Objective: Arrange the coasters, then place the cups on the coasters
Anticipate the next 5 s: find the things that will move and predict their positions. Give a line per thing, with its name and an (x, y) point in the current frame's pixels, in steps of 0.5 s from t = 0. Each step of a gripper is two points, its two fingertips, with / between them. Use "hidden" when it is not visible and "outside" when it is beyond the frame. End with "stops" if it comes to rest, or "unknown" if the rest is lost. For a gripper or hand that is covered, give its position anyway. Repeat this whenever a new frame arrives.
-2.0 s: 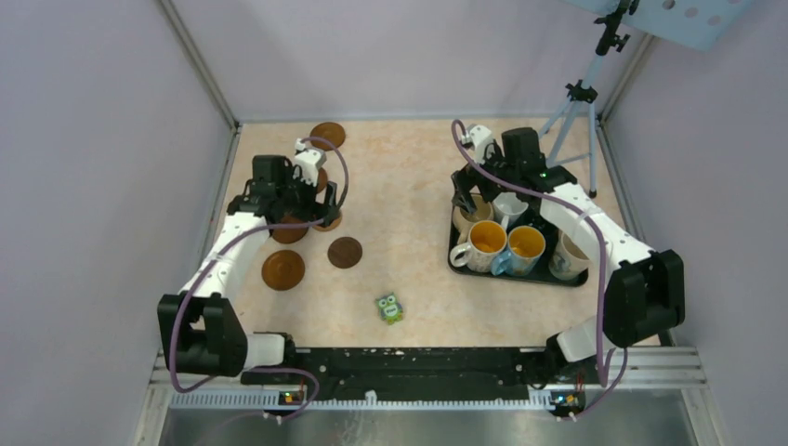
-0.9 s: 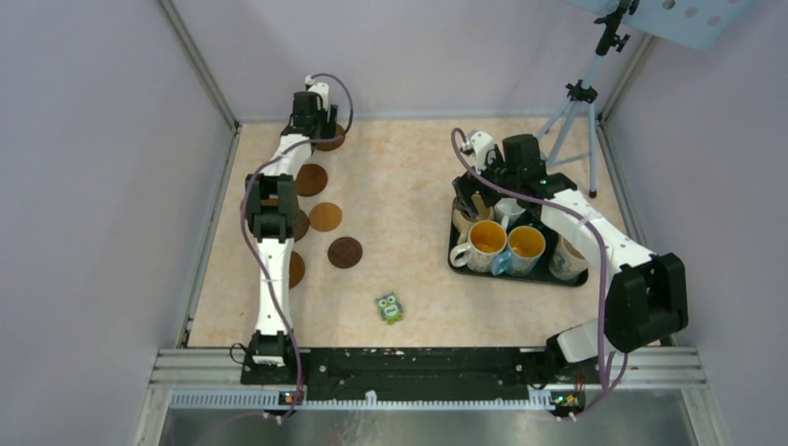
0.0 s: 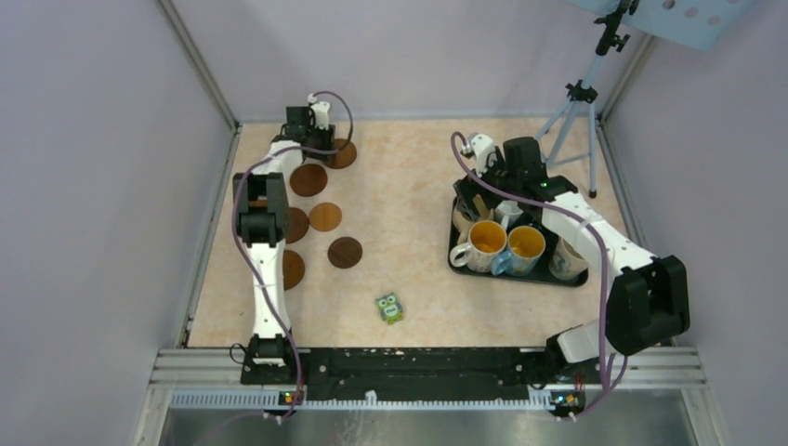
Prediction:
brown wooden coaster: (339, 153) (368, 188) (393, 202) (394, 194) (395, 184) stops
brown wooden coaster: (308, 180) (308, 180) (308, 180) (308, 180) (308, 180) (308, 180) (308, 180) (309, 180) (323, 183) (336, 185) (345, 186)
robot's left gripper: (322, 152)/(334, 155) (354, 184)/(364, 187) (377, 194)/(387, 197) (378, 179)/(388, 181) (372, 169)/(391, 172) (302, 143)/(329, 145) (287, 168)/(310, 170) (292, 176)/(309, 178) (309, 178)/(320, 180) (326, 178)/(337, 180) (331, 179)/(346, 182)

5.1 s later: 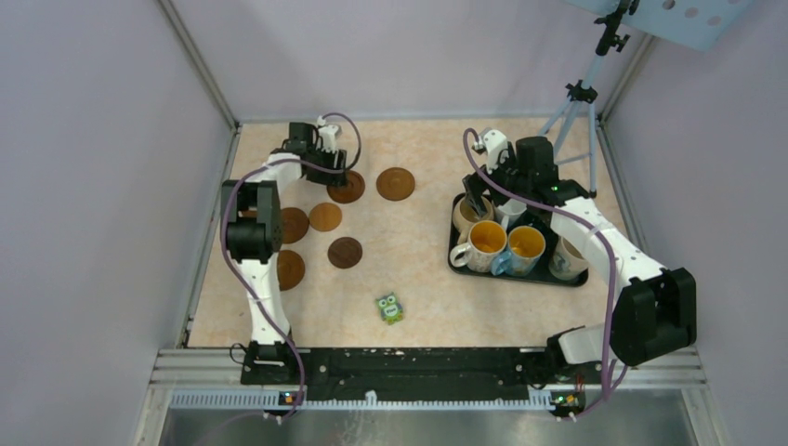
brown wooden coaster: (288, 224) (288, 224) (288, 224) (288, 224) (288, 225) (292, 224) (300, 209) (297, 194) (296, 189) stops
robot's left gripper: (329, 180)/(346, 183) (279, 179)/(300, 182) (274, 212)/(291, 216) (273, 219)/(288, 223) (274, 217)/(290, 221) (275, 224)/(287, 226) (284, 205)/(294, 207) (281, 190)/(291, 191) (275, 187)/(287, 188) (256, 186)/(276, 187) (231, 210)/(252, 209)

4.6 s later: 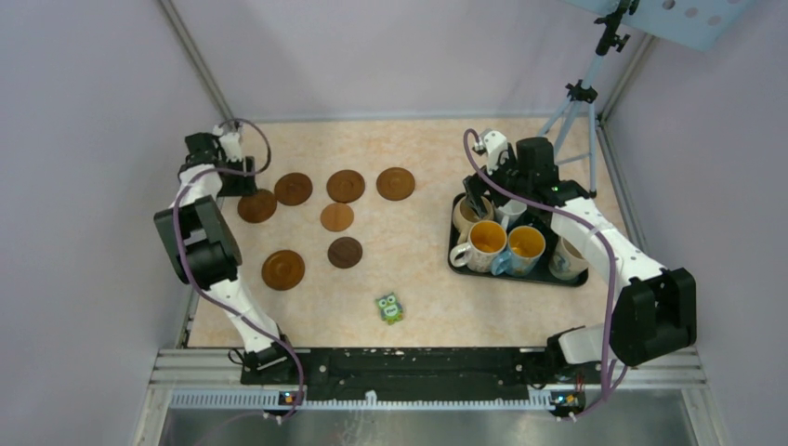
brown wooden coaster: (257, 206) (257, 205) (256, 204) (250, 190) stops
brown wooden coaster: (283, 270) (283, 270) (283, 270) (283, 270) (283, 270) (283, 270) (283, 270) (283, 270) (283, 270) (280, 253) (275, 240)
robot's left gripper: (236, 194)/(258, 193) (234, 212)/(254, 211) (235, 203)/(251, 202) (232, 189)/(245, 188) (227, 184)/(249, 182) (236, 165)/(261, 170) (289, 220)/(308, 228) (280, 246)/(301, 256) (264, 259)/(287, 269) (268, 251)/(280, 255) (259, 230)/(272, 233)

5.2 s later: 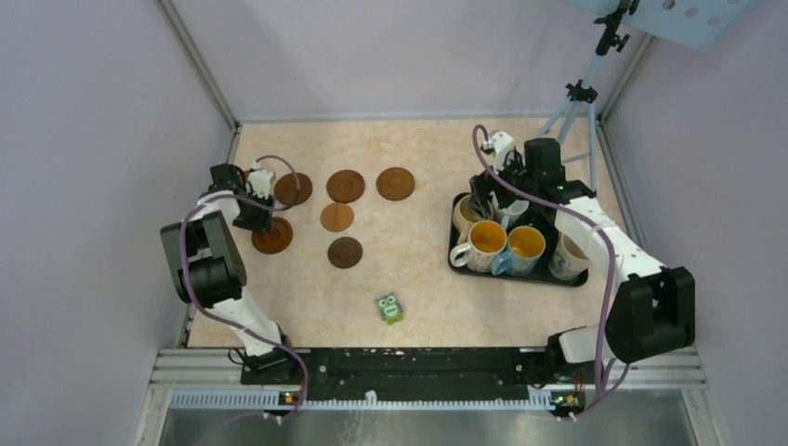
small light wooden coaster: (337, 217) (337, 217) (337, 217) (337, 217) (337, 217) (328, 226) (318, 234) (319, 237) (322, 239) (323, 239) hidden
robot's left gripper: (255, 227)/(269, 231) (251, 230)/(270, 235) (273, 205)/(293, 213) (322, 205)/(339, 214) (322, 213)/(333, 218) (308, 224)/(317, 228) (298, 236)/(308, 240) (303, 239)/(313, 243) (304, 240)/(318, 246) (317, 229)/(332, 240) (322, 264)/(335, 277)

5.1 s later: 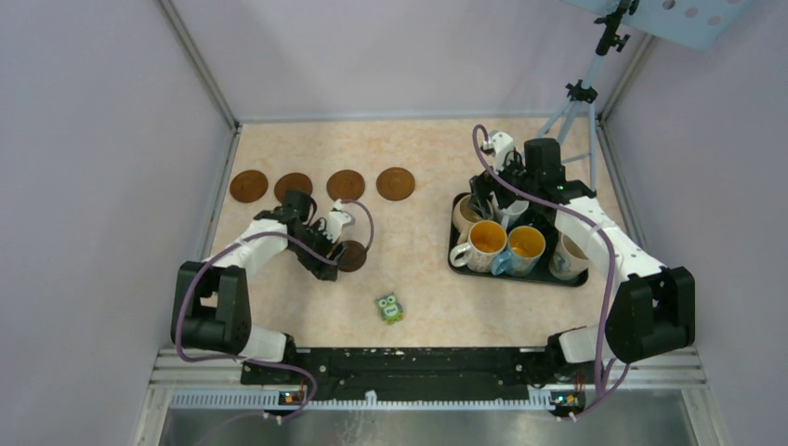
small dark wooden coaster: (348, 256) (357, 248) (370, 236) stops
robot's left gripper: (323, 266)/(336, 279) (338, 260)/(349, 274) (352, 241)/(364, 253) (355, 237)/(369, 251) (400, 213)/(410, 236) (443, 239)/(449, 262) (447, 241)/(454, 265) (448, 240)/(455, 264) (448, 240)/(455, 264) (444, 240)/(451, 264) (426, 236)/(436, 256)
robot's right gripper: (468, 203)/(493, 183) (468, 203)/(493, 183) (468, 203)/(493, 183) (470, 202)/(496, 182) (513, 175)/(544, 164) (563, 182)/(596, 182) (616, 211)/(630, 210) (598, 240)/(598, 240) (583, 221)/(583, 221) (579, 213)/(579, 213) (572, 211)/(572, 210)

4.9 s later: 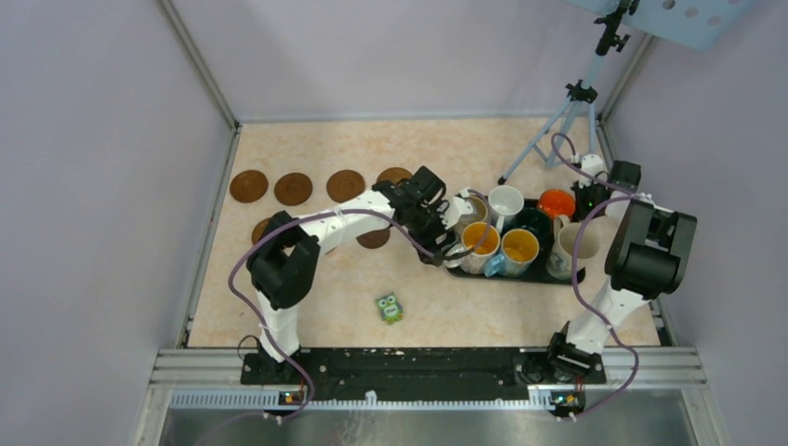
black tray: (516, 240) (513, 240) (506, 241) (500, 244) (500, 244) (500, 244) (500, 244) (491, 241) (482, 239) stops
beige mug: (469, 217) (465, 219) (458, 224) (451, 230) (451, 230) (451, 230) (451, 230) (442, 222) (437, 214) stops
white mug with yellow interior: (477, 248) (474, 249) (469, 254) (466, 260) (465, 260) (465, 260) (465, 260) (449, 253) (440, 245) stops
blue mug with yellow interior: (515, 253) (512, 253) (507, 255) (505, 257) (505, 257) (505, 257) (505, 257) (488, 255) (478, 251) stops
small white mug: (505, 206) (501, 207) (494, 209) (484, 212) (484, 212) (484, 212) (484, 212) (478, 208) stops
orange cup: (557, 206) (553, 206) (546, 206) (535, 203) (534, 203) (534, 203) (534, 203) (531, 207) stops
large cream mug: (571, 249) (569, 249) (563, 246) (558, 243) (558, 243) (558, 243) (558, 243) (547, 249) (537, 250) stops
dark green mug: (532, 228) (529, 228) (522, 229) (515, 229) (515, 229) (515, 229) (515, 229) (506, 229) (499, 228) stops
robot's left gripper: (430, 241)/(440, 263) (418, 218)/(431, 230) (411, 218)/(425, 228) (406, 226)/(419, 236) (414, 244)/(422, 249) (427, 260)/(434, 263) (434, 258)/(438, 259) (423, 246)/(426, 246) (416, 238)/(419, 238) (391, 208)/(408, 215) (381, 206)/(396, 230)
robot's right gripper: (574, 211)/(574, 211) (570, 211)/(571, 211) (566, 218)/(566, 218) (558, 225)/(558, 225) (573, 238)/(573, 238) (568, 254)/(568, 254) (566, 254)/(567, 254) (555, 252)/(555, 252) (547, 251)/(548, 251) (562, 237)/(570, 237) (552, 199)/(578, 192)

